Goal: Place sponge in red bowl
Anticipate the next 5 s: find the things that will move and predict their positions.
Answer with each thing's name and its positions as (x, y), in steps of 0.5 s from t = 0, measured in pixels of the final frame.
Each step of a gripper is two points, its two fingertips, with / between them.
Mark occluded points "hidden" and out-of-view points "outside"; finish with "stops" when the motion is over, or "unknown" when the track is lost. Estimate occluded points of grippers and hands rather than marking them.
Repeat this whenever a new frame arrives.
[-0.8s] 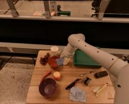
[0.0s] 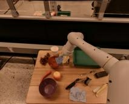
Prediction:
blue sponge: (59, 60) (58, 60) (56, 60) (55, 60) (55, 60) (55, 60) (54, 60) (54, 60) stops
robot's right gripper: (61, 59)/(61, 59) (60, 59)/(59, 59) (58, 60)/(57, 59) (56, 60)/(56, 59) (57, 59)/(56, 59) (56, 59)/(56, 58) (56, 59)/(55, 59) (55, 59)/(55, 59) (55, 60)/(55, 60) (54, 60)/(54, 60) (54, 59)/(54, 59)

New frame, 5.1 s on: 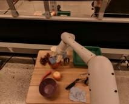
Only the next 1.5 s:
robot's right gripper: (54, 59)/(54, 59) (55, 60)/(53, 58) (57, 63)/(51, 55) (58, 63)/(51, 54)

